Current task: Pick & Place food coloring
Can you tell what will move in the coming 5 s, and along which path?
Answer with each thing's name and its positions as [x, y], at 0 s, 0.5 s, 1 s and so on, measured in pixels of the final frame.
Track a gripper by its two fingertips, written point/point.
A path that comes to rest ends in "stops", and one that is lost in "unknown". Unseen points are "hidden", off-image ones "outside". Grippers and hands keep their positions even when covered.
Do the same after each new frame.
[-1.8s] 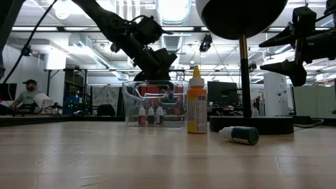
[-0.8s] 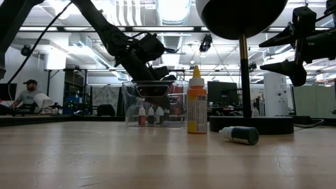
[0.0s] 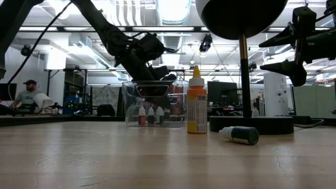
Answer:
robot's left gripper: [168, 108]/[170, 108] [167, 109]/[170, 108] [169, 89]/[174, 87] [149, 55]/[155, 48] [90, 41]/[95, 24] [73, 24]/outside outside outside outside outside outside

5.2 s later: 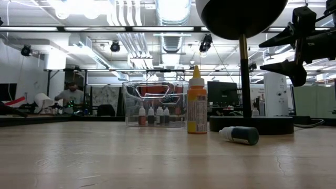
small dark bottle with white cap: hidden hidden hidden [41, 36] [133, 46] [145, 62] [146, 72] [151, 91] [152, 106] [153, 114] [153, 114]
robot's left gripper: outside outside outside [57, 22]/[55, 18] [134, 41]/[134, 40] [143, 61]/[143, 60] [144, 72]/[144, 72] [149, 91]/[150, 91] [150, 104]/[150, 104] [152, 110]/[152, 111] [152, 112]/[152, 113]

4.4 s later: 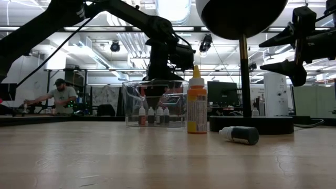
robot's left gripper: [151, 110]/[151, 111] [152, 112]/[152, 112] [151, 109]/[152, 110] [153, 80]/[157, 79] [142, 50]/[145, 46] [126, 39]/[131, 33] [80, 41]/[88, 35] [26, 44]/[25, 39] [26, 37]/[9, 24] outside outside

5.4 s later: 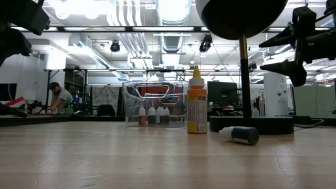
large green food coloring bottle: hidden hidden hidden hidden hidden hidden hidden hidden hidden [89, 49] [138, 58]
robot's left gripper: outside outside outside outside outside outside outside outside outside [93, 45]/[95, 40] [139, 55]/[143, 52]

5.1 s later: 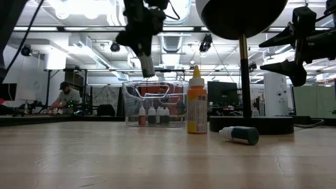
large green food coloring bottle: [145, 60] [155, 86] [157, 101] [158, 106] stops
robot's left gripper: [142, 60]/[147, 57] [153, 82]/[156, 81] [155, 97]/[159, 96] [155, 104]/[158, 105] [148, 99]/[156, 99] [145, 62]/[152, 58] [125, 44]/[132, 39] [63, 47]/[71, 44] outside outside outside

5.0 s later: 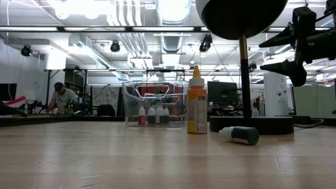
large red food coloring bottle: hidden hidden hidden hidden hidden hidden [113, 54] [141, 62] [163, 75] [169, 87] [172, 97]
robot's left gripper: outside outside outside outside outside [9, 62]/[3, 56] [102, 54]/[106, 51] [142, 61]/[146, 59] [163, 72]/[166, 70] [166, 83]/[169, 83] [168, 95]/[171, 96]

